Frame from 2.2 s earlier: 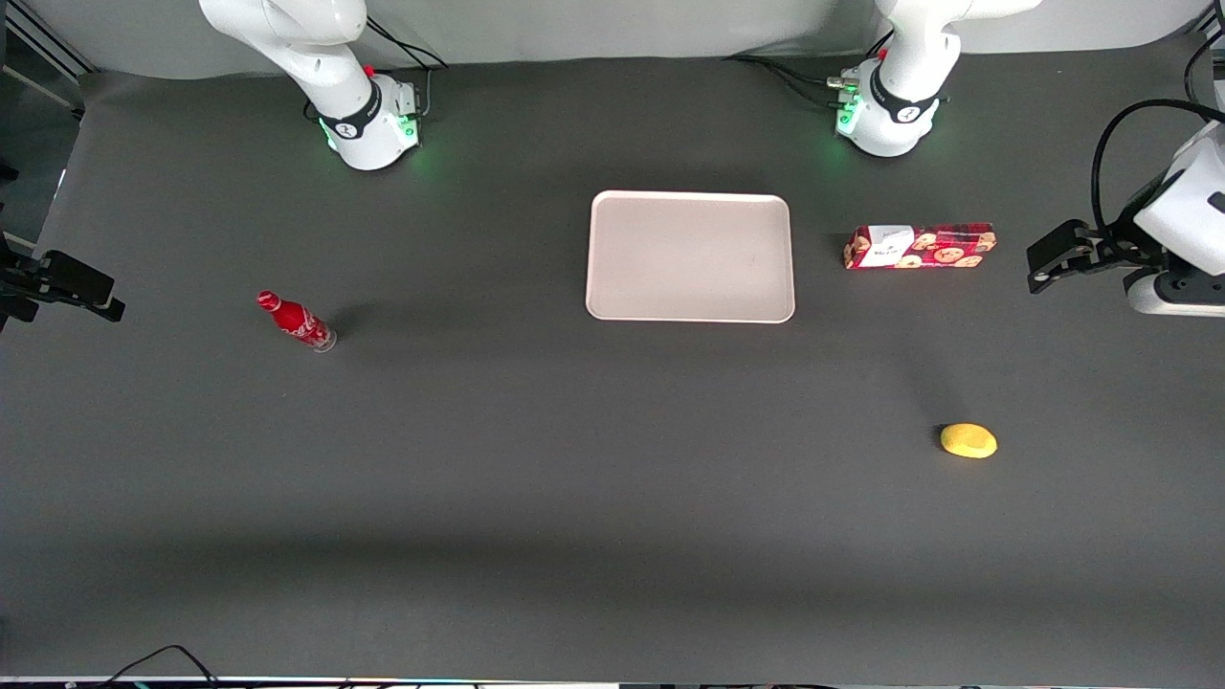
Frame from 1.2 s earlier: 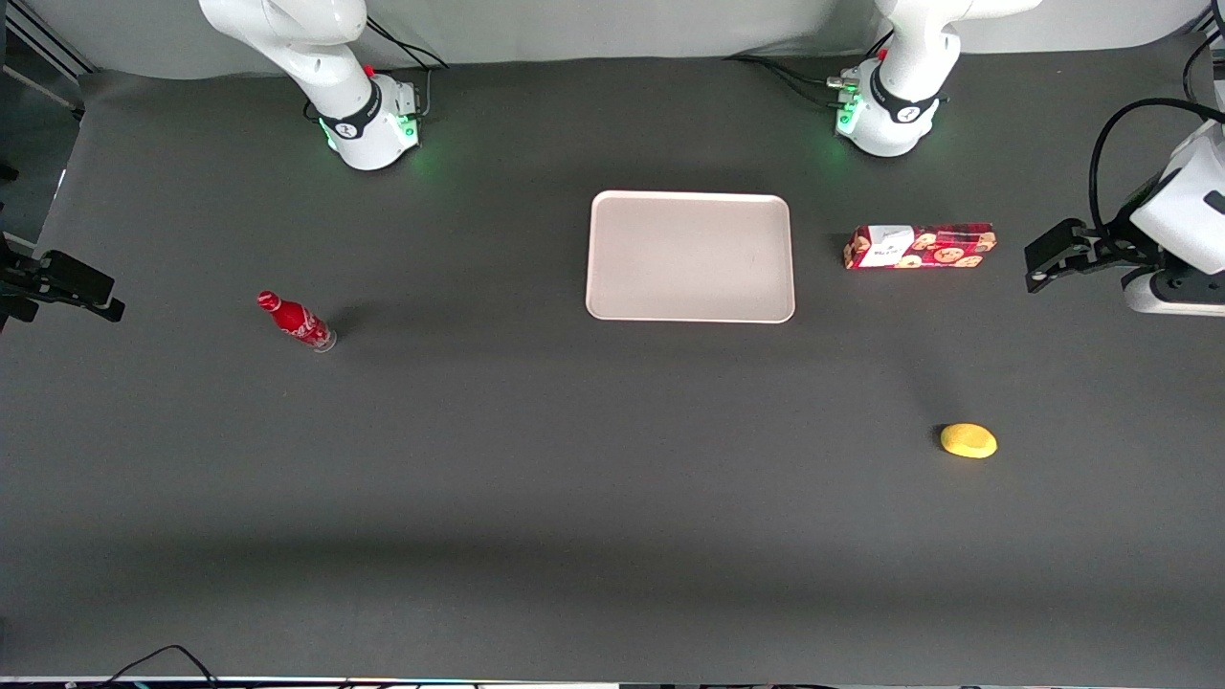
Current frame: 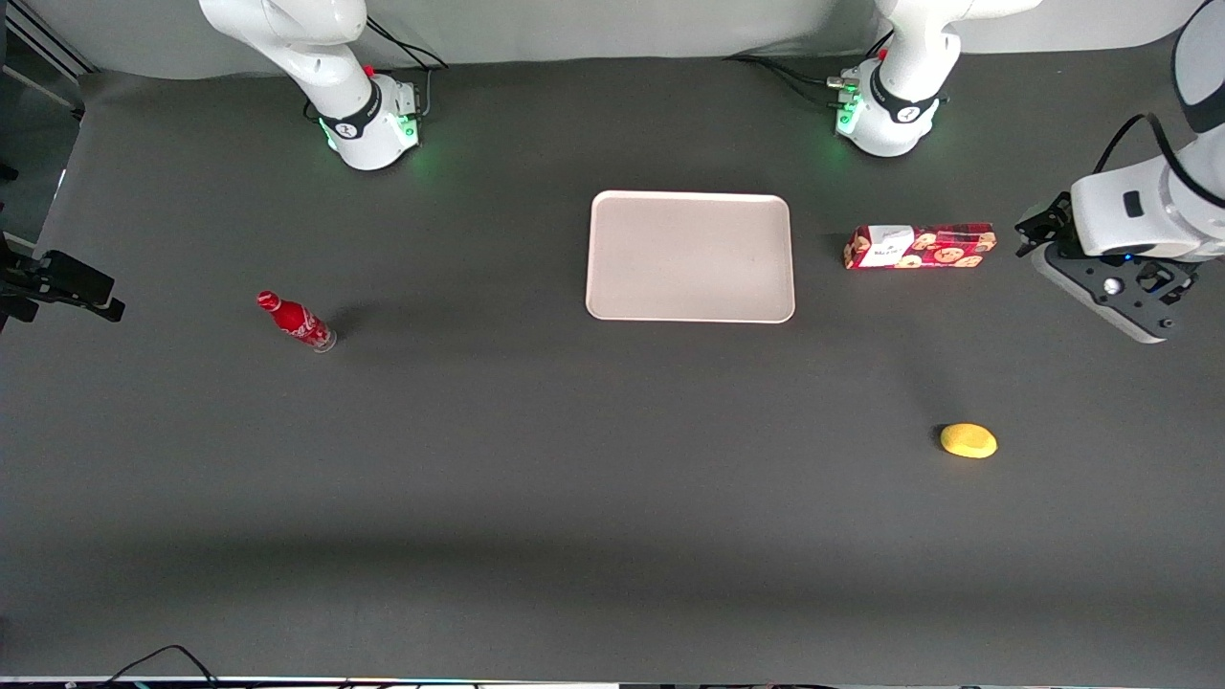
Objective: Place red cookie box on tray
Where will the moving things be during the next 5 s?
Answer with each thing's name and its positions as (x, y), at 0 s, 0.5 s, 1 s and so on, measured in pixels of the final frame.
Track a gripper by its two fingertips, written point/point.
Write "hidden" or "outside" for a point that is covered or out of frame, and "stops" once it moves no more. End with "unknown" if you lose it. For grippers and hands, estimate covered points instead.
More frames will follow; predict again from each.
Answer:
red cookie box: (921, 247) (921, 247) (921, 247) (921, 247) (921, 247) (921, 247) (921, 247) (921, 247) (922, 248) (950, 249) (1014, 249)
gripper: (1025, 251)/(1093, 297) (1015, 230)/(1064, 282) (990, 214)/(1022, 264) (957, 206)/(977, 254) (945, 206)/(960, 253) (931, 216)/(943, 262) (923, 215)/(934, 261) (916, 212)/(926, 257) (916, 230)/(919, 245) (929, 258)/(929, 261) (984, 286)/(985, 290)

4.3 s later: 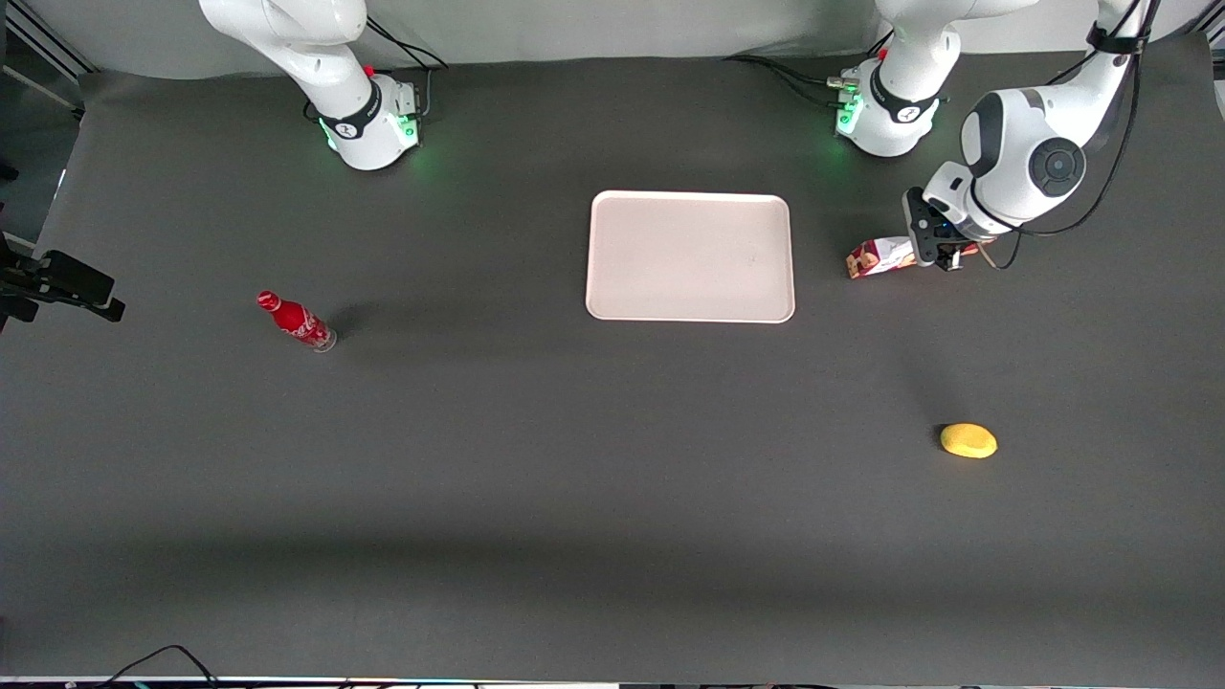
red cookie box: (923, 249) (987, 249) (1051, 249) (1083, 247) (1003, 244) (862, 236) (788, 242) (779, 251) (759, 250) stops
gripper: (920, 244)/(921, 248) (955, 281)/(956, 284) (1033, 264)/(1035, 268) (1076, 244)/(1078, 248) (1012, 232)/(1016, 235) (871, 212)/(876, 213) (777, 220)/(781, 220) (780, 242)/(783, 243) (751, 243)/(754, 243) stops

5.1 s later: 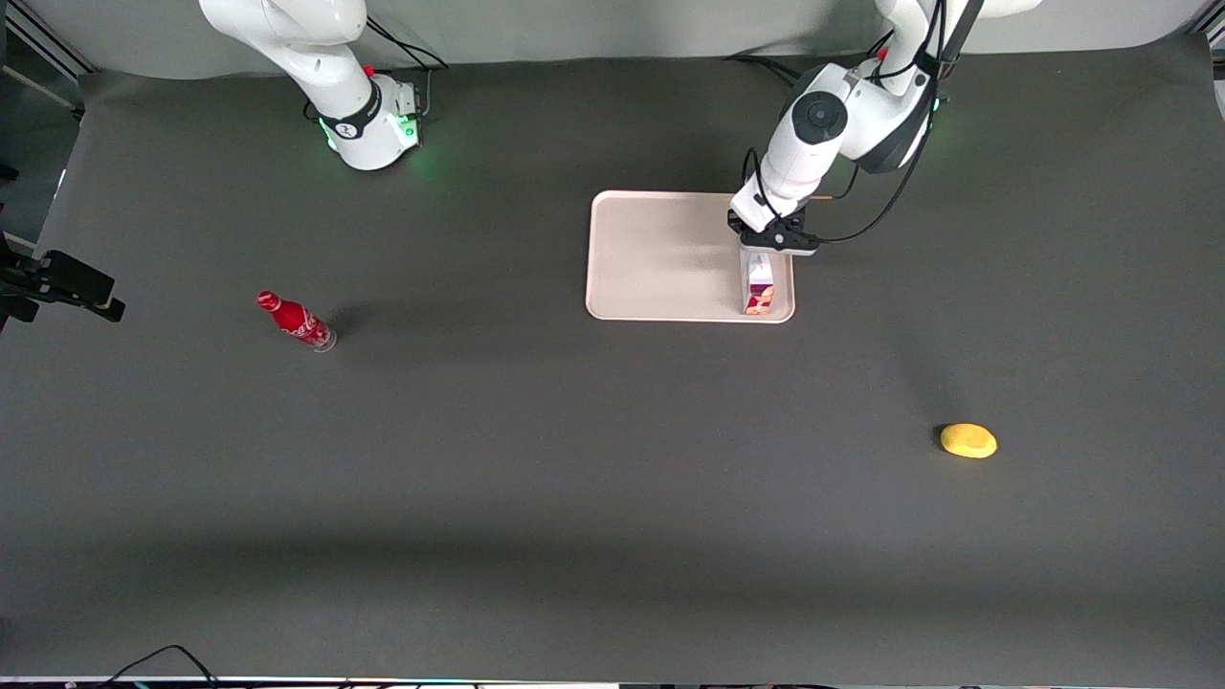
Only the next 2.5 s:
gripper: (752, 241)/(755, 241) (738, 241)/(760, 243) (725, 239)/(772, 243) (734, 239)/(787, 242) (848, 273)/(915, 276) (970, 316)/(1052, 312)

